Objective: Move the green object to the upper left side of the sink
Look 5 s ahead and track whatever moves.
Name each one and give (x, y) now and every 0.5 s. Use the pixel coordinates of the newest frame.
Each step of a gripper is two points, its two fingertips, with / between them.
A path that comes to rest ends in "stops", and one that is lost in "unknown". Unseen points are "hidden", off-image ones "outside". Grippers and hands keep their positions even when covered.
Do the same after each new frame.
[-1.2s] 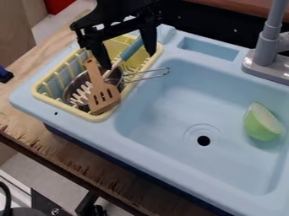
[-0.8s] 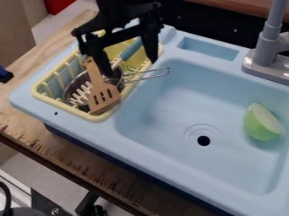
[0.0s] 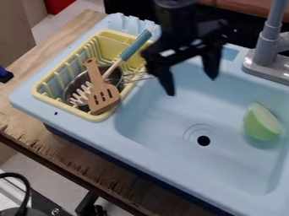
green toy fruit half: (261, 122) (261, 122) (261, 122) (262, 124) (264, 126) (261, 129) (246, 127) (220, 102) (202, 68) (186, 41) (157, 26)
black robot gripper: (171, 95)/(213, 79) (192, 105)/(234, 89) (213, 115)/(254, 99) (227, 126)/(268, 110) (235, 137)/(276, 122) (239, 143)/(275, 130) (228, 140)/(259, 128) (202, 117)/(233, 102) (185, 85)/(214, 67) (170, 60)/(197, 41) (142, 45)/(167, 26)

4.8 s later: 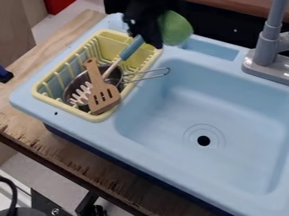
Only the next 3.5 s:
green toy fruit half: (174, 28) (131, 21) (106, 17) (103, 23) (102, 36) (101, 49) stops
black robot gripper: (159, 48)/(184, 28) (118, 40)/(143, 21) (95, 36)/(119, 17) (93, 41)/(114, 22) (91, 47)/(112, 27) (93, 47)/(115, 26) (100, 44)/(128, 27) (105, 42)/(138, 27)

